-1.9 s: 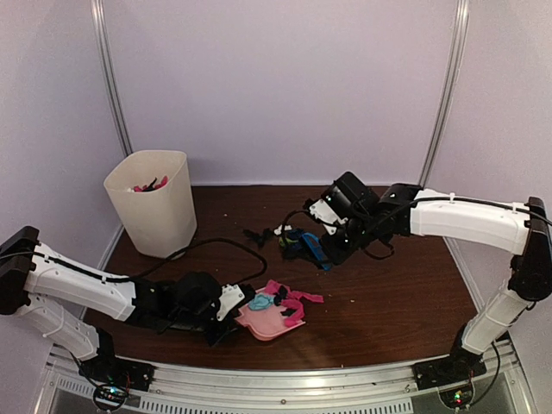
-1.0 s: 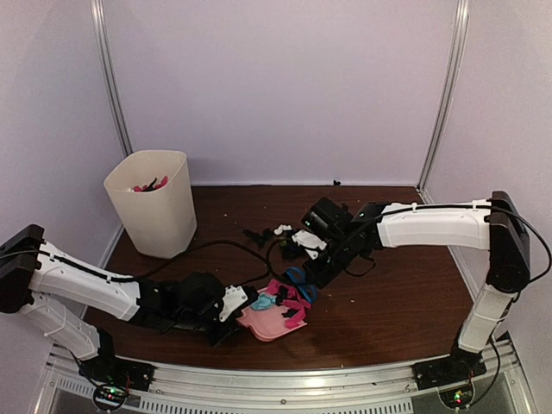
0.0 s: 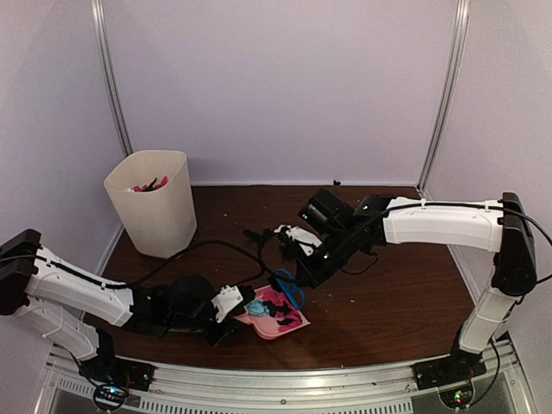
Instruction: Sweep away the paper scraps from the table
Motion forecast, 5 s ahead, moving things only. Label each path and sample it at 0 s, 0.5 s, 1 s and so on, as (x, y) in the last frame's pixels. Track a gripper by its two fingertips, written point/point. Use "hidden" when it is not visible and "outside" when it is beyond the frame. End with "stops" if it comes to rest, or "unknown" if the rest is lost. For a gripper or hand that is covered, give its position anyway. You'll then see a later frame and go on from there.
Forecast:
pink dustpan: (268, 314) (271, 287) (270, 276) (270, 253) (253, 212) (222, 174) (199, 154) (176, 144) (165, 142) (154, 128) (152, 126)
blue hand brush: (289, 288) (291, 250) (308, 213) (328, 194) (341, 191) (341, 197) (338, 203) (336, 204) (338, 205) (343, 207) (347, 210)
pink paper scrap: (282, 307) (284, 276) (284, 260) (280, 237) (261, 195) (229, 158) (205, 138) (174, 133) (159, 135) (147, 123) hidden
light blue paper scrap: (257, 308) (257, 282) (256, 271) (255, 249) (236, 210) (206, 174) (184, 154) (158, 147) hidden hidden hidden
twisted black paper scrap: (275, 308) (277, 280) (277, 268) (275, 245) (257, 202) (224, 163) (197, 141) (167, 132) (151, 137) hidden hidden
robot's left gripper: (242, 318)/(246, 326) (241, 297)/(246, 305) (240, 288)/(245, 296) (241, 270)/(247, 278) (225, 232)/(232, 239) (193, 190)/(201, 194) (173, 171)/(182, 173) (153, 162)/(161, 161) (150, 159)/(156, 154) (146, 145)/(149, 137) (144, 139)/(144, 129)
robot's right gripper: (297, 284)/(299, 284) (301, 250)/(303, 249) (320, 209)/(321, 208) (344, 189)/(346, 188) (356, 191)/(358, 191) (350, 194)/(352, 194) (347, 202)/(349, 202) (347, 203)/(349, 203) (348, 203)/(350, 203) (355, 207)/(356, 207) (361, 214)/(362, 214)

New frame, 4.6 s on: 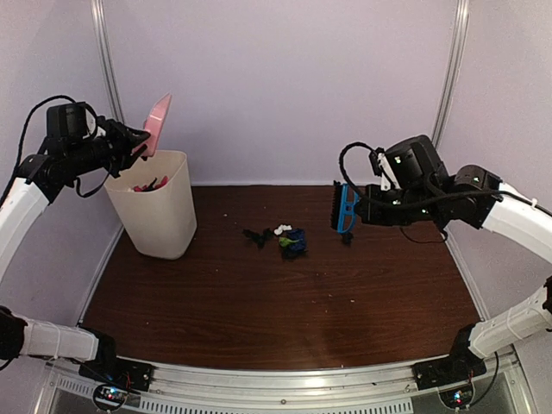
pink dustpan: (154, 127) (152, 126) (150, 123) (144, 110) (148, 84) (186, 94) (211, 125) (218, 141) (232, 169) (223, 188) (216, 204)
blue hand brush: (345, 208) (348, 210) (348, 208) (341, 188) (349, 181) (349, 196) (347, 208) (352, 232) (351, 260) (332, 236) (301, 238)
small black paper scrap: (347, 238) (347, 238) (347, 238) (347, 238) (347, 238) (347, 238) (347, 238) (347, 243) (349, 276) (350, 283) (351, 284)
tiny black paper scrap: hidden hidden hidden (345, 207) (345, 207) (345, 208) (347, 213) (354, 237) (358, 270) stops
robot's left gripper: (146, 145)/(149, 136) (146, 137)/(145, 127) (146, 134)/(143, 125) (140, 130)/(138, 120) (130, 106)/(132, 98) (168, 115)/(174, 110) (184, 141)/(190, 139) (192, 154)/(199, 154) (206, 185)/(213, 186) (195, 201)/(202, 202) (188, 215)/(195, 217)
robot's right gripper: (357, 208)/(358, 209) (362, 214)/(363, 214) (361, 213)/(363, 213) (353, 183)/(354, 184) (359, 176)/(360, 177) (357, 188)/(357, 189) (353, 202)/(353, 203) (362, 229)/(362, 230) (363, 268)/(364, 270) (340, 226)/(341, 227) (300, 223)/(301, 225)

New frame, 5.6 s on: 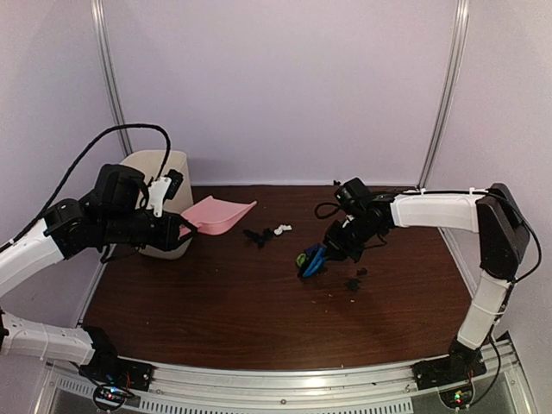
pink dustpan: (216, 216) (235, 238) (257, 262) (276, 284) (279, 292) (284, 289) (286, 287) (285, 288) (282, 291) (278, 294) (276, 290)
blue hand brush: (314, 261) (343, 265) (371, 263) (392, 263) (377, 270) (355, 270) (332, 275) (315, 276) (309, 276) (307, 276) (306, 271)
dark blue paper scrap: (312, 256) (323, 265) (329, 271) (334, 275) (334, 275) (331, 275) (316, 278) (298, 284) (287, 288) (280, 291) (275, 287)
green paper scrap: (301, 260) (312, 267) (317, 270) (322, 273) (322, 273) (319, 273) (305, 275) (288, 280) (276, 285) (269, 288) (264, 284)
small black paper scrap: (352, 285) (352, 285) (352, 285) (352, 285) (352, 285) (346, 285) (329, 290) (311, 294) (302, 298) (297, 302) (294, 299)
tiny black paper scrap: (361, 272) (361, 272) (361, 272) (361, 272) (361, 272) (359, 272) hidden hidden hidden hidden (295, 289)
robot's left gripper: (188, 229)/(195, 231) (210, 246)/(217, 251) (232, 266)/(237, 274) (249, 286)/(251, 294) (255, 289)/(257, 297) (258, 287)/(261, 294) (260, 284)/(263, 291) (260, 286)/(263, 293) (253, 296)/(256, 303) (252, 297)/(255, 304) (246, 300)/(249, 307)
robot's right gripper: (323, 257)/(324, 258) (351, 262)/(352, 262) (392, 233)/(393, 234) (396, 256)/(398, 255) (378, 260)/(379, 259) (355, 264)/(356, 263) (334, 268)/(335, 268) (319, 271)/(320, 270) (312, 272)/(314, 272) (309, 274)/(311, 274) (315, 264)/(317, 264)

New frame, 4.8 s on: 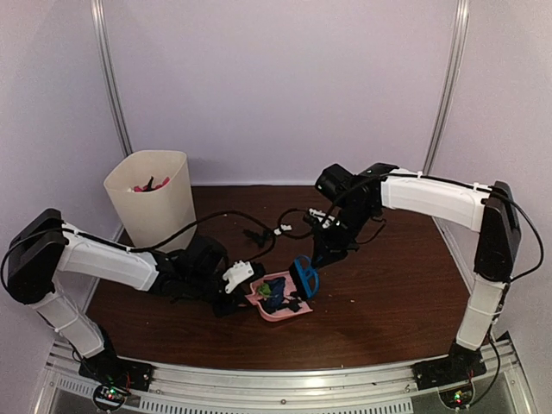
pink dustpan: (275, 296) (277, 278) (272, 257) (268, 249) (266, 239) (259, 217) (241, 183) (218, 157) (185, 143) (167, 140) (158, 145)
blue hand brush: (305, 275) (307, 261) (314, 242) (320, 230) (326, 221) (345, 205) (358, 205) (354, 205) (345, 207) (337, 208) (331, 213)
dark blue paper scrap: (275, 293) (276, 275) (273, 252) (267, 245) (262, 236) (251, 214) (233, 181) (210, 153) (175, 141) (158, 139) hidden
green paper scrap: (264, 290) (263, 273) (256, 251) (251, 246) (246, 238) (237, 217) (218, 187) (200, 164) hidden hidden hidden
small black paper scrap: (293, 305) (294, 287) (291, 265) (288, 256) (284, 245) (276, 221) (256, 184) (231, 152) (189, 136) hidden hidden
tiny black paper scrap: (295, 295) (295, 275) (293, 250) (290, 240) (283, 228) (273, 205) (252, 172) (232, 147) hidden hidden hidden
robot's left gripper: (248, 300)/(251, 307) (247, 285)/(251, 292) (243, 265)/(247, 272) (239, 260)/(243, 267) (235, 254)/(240, 260) (225, 233)/(231, 239) (207, 199)/(214, 203) (189, 178)/(197, 179) (161, 158)/(168, 156) (148, 159)/(155, 153) (142, 164)/(147, 157)
robot's right gripper: (314, 267)/(315, 267) (318, 254)/(319, 254) (326, 236)/(328, 236) (336, 223)/(337, 224) (341, 217)/(342, 218) (364, 202)/(365, 203) (372, 206)/(373, 207) (368, 206)/(369, 207) (358, 209)/(359, 210) (349, 208)/(350, 209) (337, 213)/(338, 214)

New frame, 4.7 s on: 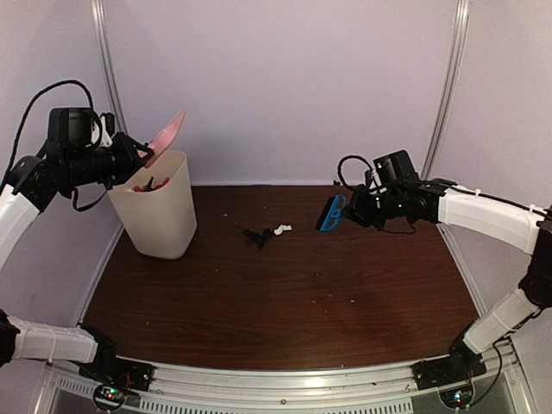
pink dustpan: (163, 141) (154, 149) (153, 152) (151, 150) (148, 136) (146, 122) (160, 120) (183, 132) (195, 140) (198, 151) (209, 164)
blue hand brush: (333, 213) (329, 212) (346, 206) (352, 211) (347, 207) (342, 202) (313, 207) (274, 227) (265, 244) (289, 264) (296, 242)
long black paper scrap: (259, 237) (259, 237) (259, 237) (259, 237) (259, 237) (259, 237) (259, 237) (259, 237) (263, 241) (286, 262) (292, 269)
white paper scrap: (283, 229) (283, 229) (283, 229) (283, 229) (283, 229) (283, 229) hidden hidden (283, 229) (293, 236) (295, 237)
robot's left gripper: (146, 160)/(152, 153) (142, 166)/(147, 159) (144, 168)/(146, 159) (146, 163)/(147, 153) (148, 167)/(146, 157) (143, 149)/(142, 139) (139, 130)/(142, 121) (165, 150)/(171, 144) (170, 159)/(176, 155) (170, 167)/(177, 163) (184, 180)/(191, 178)
robot's right gripper: (342, 212)/(343, 213) (339, 212)/(340, 212) (357, 207)/(358, 208) (362, 212)/(363, 213) (367, 214)/(368, 215) (364, 208)/(365, 209) (315, 182)/(316, 183) (266, 211)/(267, 212) (275, 240)/(276, 241) (299, 254)/(300, 255) (308, 236)/(309, 237)

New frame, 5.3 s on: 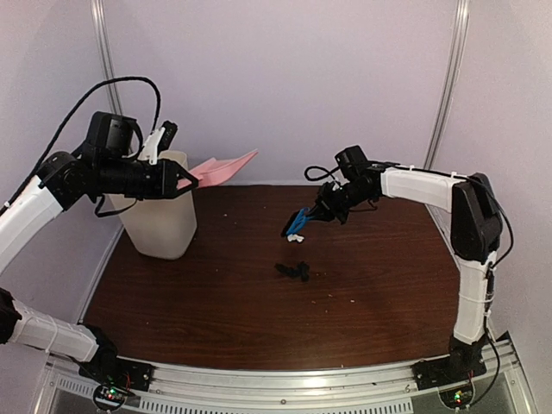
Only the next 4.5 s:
pink dustpan: (217, 172) (220, 206) (233, 237) (241, 262) (245, 282) (255, 289) (262, 291) (263, 293) (260, 296) (258, 286)
blue hand brush: (298, 222) (306, 244) (321, 223) (332, 224) (341, 249) (332, 258) (309, 273) (288, 282) (279, 288) (281, 278)
long black paper scrap: (293, 271) (293, 271) (295, 276) (296, 278) (296, 278) (296, 278) (289, 282) (272, 294) (259, 304) (257, 296)
white paper scrap: (295, 237) (310, 252) (317, 260) (317, 262) (317, 262) (317, 262) (299, 273) (277, 285) (264, 296) (264, 289)
robot's left gripper: (190, 184)/(197, 184) (193, 217)/(200, 219) (204, 240)/(210, 244) (207, 269)/(213, 276) (218, 284)/(223, 291) (231, 291)/(235, 298) (237, 295)/(241, 302) (237, 299)/(241, 306) (233, 302)/(237, 309) (231, 291)/(236, 298)
robot's right gripper: (308, 216)/(308, 217) (312, 235)/(313, 236) (321, 213)/(322, 214) (368, 220)/(369, 220) (349, 243)/(350, 242) (334, 251)/(335, 250) (310, 267)/(312, 267) (294, 276)/(295, 275) (287, 280)/(288, 280) (290, 271)/(292, 271)

